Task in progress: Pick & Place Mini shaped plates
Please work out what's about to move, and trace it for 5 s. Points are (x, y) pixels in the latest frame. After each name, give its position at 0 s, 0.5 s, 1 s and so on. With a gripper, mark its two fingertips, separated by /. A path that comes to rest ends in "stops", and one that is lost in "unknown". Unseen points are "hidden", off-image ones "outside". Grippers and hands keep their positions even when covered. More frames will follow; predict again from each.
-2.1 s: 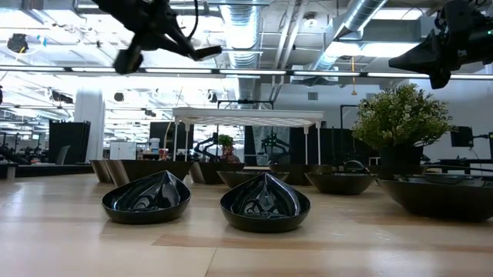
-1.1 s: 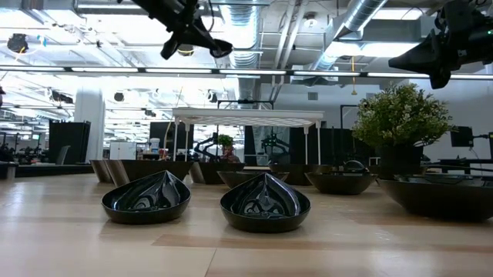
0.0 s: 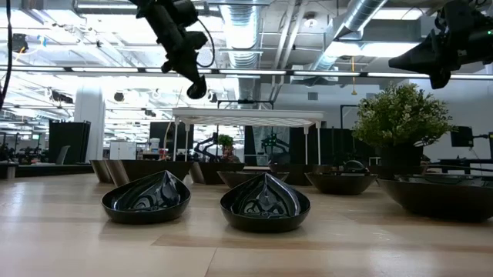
black teardrop mini plate: (197, 88) (193, 94) (192, 101) (189, 102) (188, 102) (188, 106) stops
robot's left gripper: (200, 91)/(200, 91) (197, 99)/(197, 99) (195, 105)/(195, 105) (193, 106)/(194, 106) (193, 106)/(193, 106) (193, 106)/(194, 105) (190, 103)/(192, 101) (197, 67)/(200, 63) (203, 47)/(207, 41) (198, 25)/(204, 15) (177, 11)/outside

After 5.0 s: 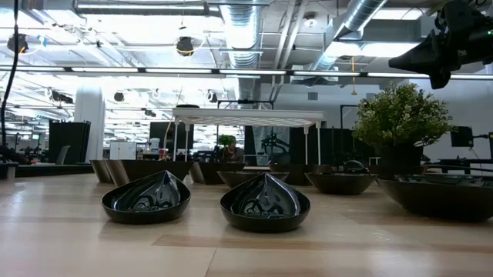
robot's left gripper: (177, 11)/outside (172, 34)/(190, 13) (169, 69)/(193, 50) (134, 162)/(166, 152) (127, 206)/(157, 202) (158, 214)/(187, 208) (146, 196)/(174, 188) (158, 197)/(186, 187) (153, 207)/(180, 198) (158, 209)/(186, 199) (156, 224)/(182, 216)

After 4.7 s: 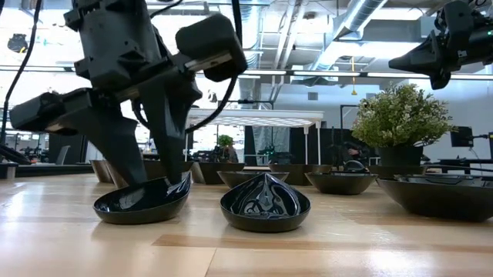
black teardrop mini plate: (144, 201) (144, 201) (158, 193) (176, 136) (210, 36) (221, 25) (214, 40) (207, 56) (200, 70) (191, 78) (191, 91)
robot's left gripper: (156, 222)/(184, 213) (162, 223)/(180, 217) (169, 236)/(172, 235) (175, 199)/(176, 199) (214, 63)/(214, 62) (221, 42)/(221, 42) (218, 44)/(218, 44) (212, 65)/(212, 64) (201, 77)/(201, 77) (194, 84)/(194, 84) (195, 102)/(195, 102)

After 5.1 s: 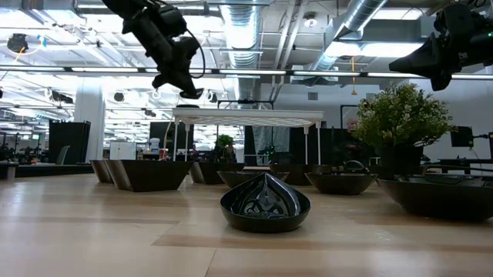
black teardrop mini plate: (191, 94) (189, 96) (191, 102) (191, 103) stops
robot's left gripper: (194, 101)/(194, 100) (192, 104)/(192, 103) (195, 110)/(195, 110) (195, 108)/(195, 108) (195, 109)/(196, 107) (192, 94)/(195, 92) (195, 61)/(198, 56) (203, 41)/(206, 33) (214, 28)/(219, 17) (227, 26)/(237, 9) outside

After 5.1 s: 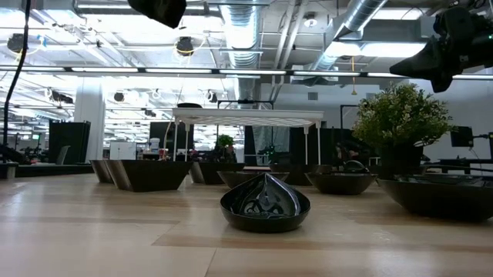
robot's left gripper: outside outside outside (322, 45)/(336, 30) (247, 135)/(263, 126) (248, 164)/(272, 150) (229, 189)/(267, 170) (233, 229)/(273, 211) (235, 236)/(276, 219) (238, 242)/(271, 229) (256, 236)/(257, 235)

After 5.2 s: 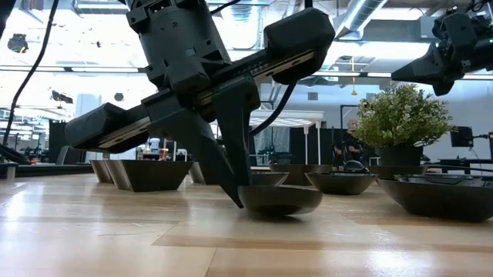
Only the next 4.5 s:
black teardrop mini plate: (280, 200) (294, 79) (290, 2) (283, 0) (277, 1) (260, 11) (231, 44) (207, 69) (194, 80) (195, 89)
robot's left gripper: (255, 234)/(257, 233) (275, 123)/(276, 122) (277, 33)/(278, 32) (276, 25)/(277, 25) (280, 25)/(280, 25) (254, 14)/(254, 13) (225, 59)/(225, 59) (203, 79)/(204, 79) (195, 85)/(195, 85) (195, 95)/(195, 95)

